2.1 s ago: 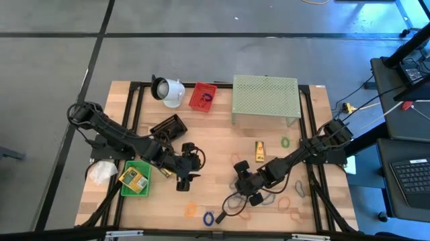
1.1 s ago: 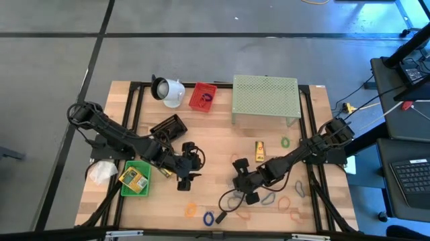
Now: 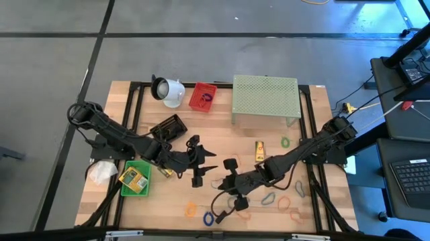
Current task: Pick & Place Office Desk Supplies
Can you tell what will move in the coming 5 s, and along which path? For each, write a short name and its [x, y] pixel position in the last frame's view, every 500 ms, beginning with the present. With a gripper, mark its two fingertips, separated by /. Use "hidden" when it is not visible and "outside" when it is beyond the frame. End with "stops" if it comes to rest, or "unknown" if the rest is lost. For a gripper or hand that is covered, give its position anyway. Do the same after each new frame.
robot's left gripper: [216, 156]/[217, 166] [211, 180]/[207, 192] [215, 180]/[212, 188] [212, 188]/[212, 188] [209, 166]/[209, 166] [179, 135]/[179, 135] [172, 133]/[172, 133] [171, 131]/[172, 133] [174, 127]/[178, 134] [191, 142]/[194, 149] [192, 143]/[194, 150]
robot's right gripper: [219, 188]/[219, 188] [218, 185]/[218, 185] [216, 185]/[215, 185] [216, 186]/[215, 184] [221, 188]/[220, 177] [237, 168]/[238, 159] [245, 168]/[247, 161] [248, 168]/[251, 161] [247, 171]/[252, 162] [251, 177]/[254, 169] [252, 177]/[254, 171]

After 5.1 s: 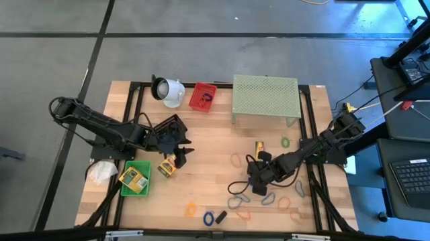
blue hair tie: [251, 180] [244, 176] [229, 166] [221, 158] [221, 155] [214, 127] [206, 105] [202, 99] hidden [206, 104] [206, 104]
robot's left gripper: [192, 143]/[194, 149] [196, 143]/[198, 150] [215, 153]/[216, 162] [222, 154]/[223, 163] [222, 157]/[222, 158] [219, 131]/[219, 131] [202, 100]/[203, 100] [202, 98]/[204, 99] [212, 105]/[215, 109] [218, 132]/[218, 137] [219, 138]/[218, 144]
robot's right gripper: [252, 176]/[253, 172] [248, 172]/[248, 171] [226, 160]/[226, 159] [222, 154]/[223, 153] [222, 155]/[223, 152] [232, 156]/[234, 143] [232, 156]/[236, 145] [231, 158]/[235, 147] [233, 165]/[236, 154] [236, 172]/[236, 162] [236, 169]/[236, 166]

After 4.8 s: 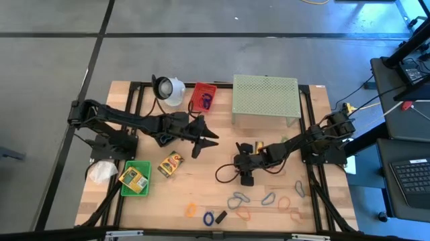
orange rubber band: [236, 160] [236, 160] [227, 162] [218, 165] [210, 167] hidden hidden hidden hidden hidden hidden
robot's left gripper: [219, 138]/[218, 144] [219, 139]/[218, 144] [211, 153]/[208, 159] [213, 166]/[209, 172] [212, 169]/[212, 170] [208, 151]/[208, 151] [181, 127]/[181, 127] [172, 128]/[172, 128] [173, 129]/[173, 130] [173, 133]/[174, 136] [175, 127]/[177, 132]
robot's right gripper: [236, 171]/[236, 163] [236, 167]/[236, 167] [226, 166]/[226, 165] [215, 165]/[215, 165] [214, 168]/[214, 167] [218, 171]/[217, 163] [242, 161]/[244, 152] [261, 161]/[265, 154] [265, 163]/[272, 154] [267, 162]/[275, 154] [269, 164]/[278, 156]

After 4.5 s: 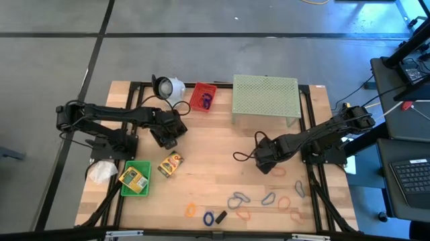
robot's left gripper: [173, 133]/[174, 136] [175, 127]/[177, 132] [180, 128]/[182, 134] [188, 134]/[189, 139] [191, 136]/[192, 141] [204, 144]/[202, 151] [213, 152]/[210, 163] [216, 147]/[215, 153] [211, 148]/[211, 148] [177, 128]/[177, 128] [167, 127]/[168, 127]
robot's right gripper: [267, 162]/[275, 154] [269, 164]/[278, 156] [271, 166]/[280, 159] [272, 165]/[277, 161] [272, 163]/[273, 162] [240, 157]/[240, 156] [216, 155]/[216, 155] [214, 156]/[214, 155] [220, 156]/[220, 148] [244, 150]/[247, 140] [258, 154]/[262, 145]

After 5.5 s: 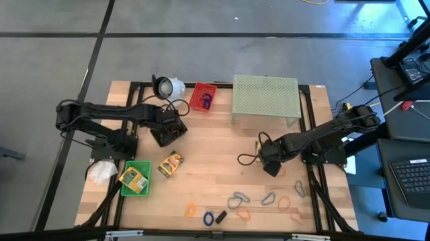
orange rubber band: [278, 171] hidden hidden hidden hidden [225, 140] [221, 137] [221, 135] [220, 135] [219, 132] [220, 131]
robot's left gripper: [165, 125]/[168, 130] [168, 127]/[171, 132] [169, 129]/[172, 134] [175, 130]/[177, 134] [192, 131]/[193, 137] [214, 135]/[213, 144] [220, 131]/[220, 144] [220, 129]/[221, 137] [218, 129]/[220, 140] [219, 128]/[220, 133] [218, 133]/[218, 133]
robot's right gripper: [274, 164]/[278, 157] [282, 169]/[285, 161] [280, 170]/[282, 164] [276, 167]/[276, 167] [247, 150]/[247, 150] [227, 135]/[227, 135] [221, 131]/[221, 131] [221, 131]/[221, 131] [221, 131]/[221, 131] [221, 131]/[221, 131] [221, 135]/[223, 127]

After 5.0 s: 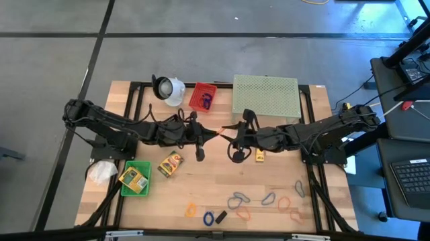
slim yellow box: [259, 151] hidden hidden hidden hidden hidden hidden hidden hidden hidden [237, 165]
robot's left gripper: [219, 133]/[219, 134] [184, 122]/[184, 122] [164, 129]/[164, 129] [164, 133]/[165, 135] [173, 128]/[175, 133] [176, 130]/[178, 135] [176, 132]/[178, 136] [177, 132]/[178, 137] [199, 141]/[198, 149] [227, 152]/[224, 161] [233, 157]/[230, 166]
robot's right gripper: [220, 135]/[222, 127] [234, 146]/[237, 133] [249, 145]/[256, 137] [256, 146]/[265, 141] [254, 151]/[265, 149] [255, 150]/[265, 149] [257, 149]/[264, 148] [257, 150]/[261, 149] [242, 160]/[244, 159] [234, 164]/[236, 162] [233, 165]/[234, 163]

